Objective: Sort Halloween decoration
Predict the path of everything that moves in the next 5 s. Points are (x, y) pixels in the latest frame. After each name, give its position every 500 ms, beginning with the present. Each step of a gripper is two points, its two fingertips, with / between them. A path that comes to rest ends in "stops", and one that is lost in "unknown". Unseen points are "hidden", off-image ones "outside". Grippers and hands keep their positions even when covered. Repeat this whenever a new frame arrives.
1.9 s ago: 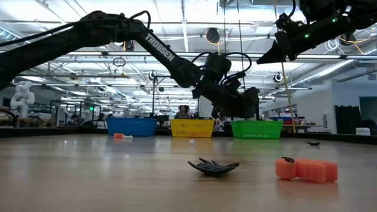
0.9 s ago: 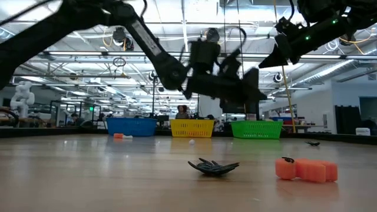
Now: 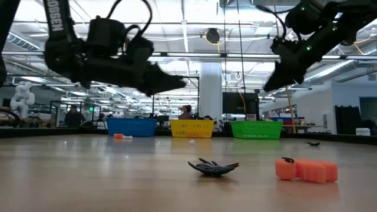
small black toy spider: (313, 144) (313, 144) (312, 143) (308, 142) (280, 126) (228, 107) (179, 98) hidden hidden hidden hidden
robot's left gripper: (186, 83)/(186, 83) (165, 90)/(165, 90) (164, 93)/(164, 93) (163, 95)/(163, 95) (147, 96)/(147, 96) (134, 89)/(134, 89) (131, 93)/(131, 93) (131, 92)/(131, 92) (131, 91)/(131, 91) (131, 92)/(131, 92) (131, 97)/(131, 97)
robot's right gripper: (263, 88)/(265, 90) (304, 126)/(305, 127) (316, 146)/(315, 146) (310, 147)/(310, 147) (292, 135)/(292, 135) (223, 105)/(223, 106) (175, 100)/(175, 100) (155, 111)/(155, 111) (148, 119)/(149, 119) (145, 102)/(150, 103) (144, 103)/(144, 103)

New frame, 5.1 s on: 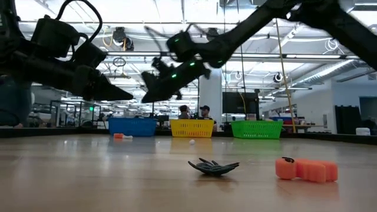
orange pumpkin decoration: (118, 135) (118, 135) (118, 135) (119, 135) (122, 134) (153, 111) (181, 106) hidden hidden hidden hidden
robot's left gripper: (131, 97)/(131, 97) (134, 116)/(134, 116) (117, 115)/(115, 116) (120, 134)/(113, 138) (113, 140)/(111, 141) (144, 114)/(144, 114) (180, 106)/(180, 106) (182, 119)/(183, 119) (181, 109)/(183, 109) (192, 94)/(192, 94) (187, 99)/(187, 99)
robot's right gripper: (144, 100)/(144, 100) (200, 77)/(200, 77) (228, 61)/(228, 61) (229, 60)/(229, 60) (229, 60)/(229, 60) (229, 60)/(229, 60) (229, 60)/(229, 60) (229, 61)/(229, 61) (229, 61)/(229, 61) (234, 73)/(234, 73) (233, 71)/(233, 71)

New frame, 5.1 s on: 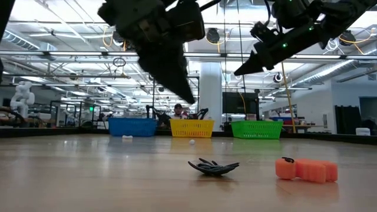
black toy spider: (214, 168) (214, 168) (214, 168) (214, 168) (215, 164) (209, 147) (165, 121) (139, 105) hidden hidden hidden
robot's left gripper: (190, 99)/(190, 99) (189, 145)/(184, 138) (203, 172)/(203, 162) (198, 197)/(190, 204) (193, 200)/(186, 208) (197, 170)/(197, 171) (164, 110)/(165, 110) (130, 115)/(130, 115) (130, 120)/(132, 120) (143, 106)/(144, 107) (155, 78)/(155, 78)
robot's right gripper: (234, 74)/(234, 74) (252, 80)/(252, 80) (258, 69)/(258, 69) (258, 69)/(258, 69) (258, 69)/(258, 69) (258, 69)/(258, 69) (256, 64)/(256, 64) (253, 52)/(253, 52) (254, 54)/(254, 54) (254, 57)/(254, 57) (271, 74)/(271, 74)

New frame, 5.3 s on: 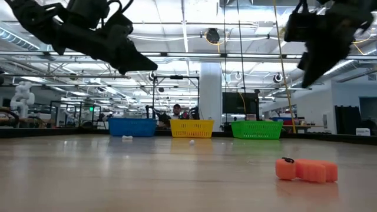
small white decoration: hidden hidden hidden hidden hidden hidden hidden (321, 150) (322, 151) (323, 151) (307, 142)
robot's left gripper: (157, 67)/(157, 66) (151, 71)/(151, 71) (152, 71)/(152, 70) (152, 72)/(152, 71) stops
robot's right gripper: (302, 86)/(302, 86) outside outside outside outside outside (326, 145)/(325, 144) (281, 93)/(281, 93) (314, 119)/(318, 120) (322, 155)/(326, 153) (316, 155)/(316, 155)

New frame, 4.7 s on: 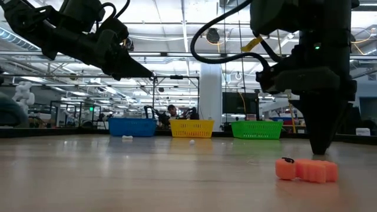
small white decoration: (324, 151) (296, 136) (262, 98) hidden hidden hidden hidden hidden hidden hidden hidden
robot's left gripper: (151, 74)/(151, 73) (151, 74)/(151, 74) (151, 74)/(151, 74) (150, 75)/(150, 75) (144, 70)/(144, 70) (56, 54)/(55, 53) outside outside outside outside (147, 102)/(147, 102)
robot's right gripper: (320, 157)/(323, 155) (297, 138)/(297, 138) (260, 99)/(260, 99) (256, 123)/(256, 123) (252, 122)/(255, 122) (241, 103)/(241, 103) (233, 88)/(233, 88) stops

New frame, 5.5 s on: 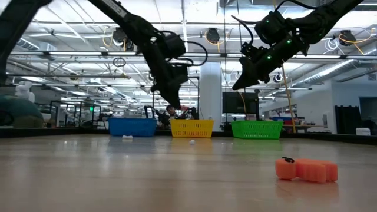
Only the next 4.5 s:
orange pumpkin decoration: (184, 108) (191, 118) hidden hidden hidden hidden hidden hidden hidden hidden
robot's left gripper: (177, 108)/(178, 108) (186, 121)/(186, 121) (186, 119)/(189, 120) (196, 98)/(196, 98) (177, 82)/(177, 82) (173, 81)/(173, 81) (173, 80)/(173, 80) (170, 85)/(170, 85) (166, 93)/(166, 93) (157, 101)/(157, 101)
robot's right gripper: (233, 89)/(233, 89) (233, 89)/(233, 89) (233, 89)/(233, 89) (231, 88)/(231, 88) (263, 102)/(263, 102) outside/(371, 108) outside outside outside outside

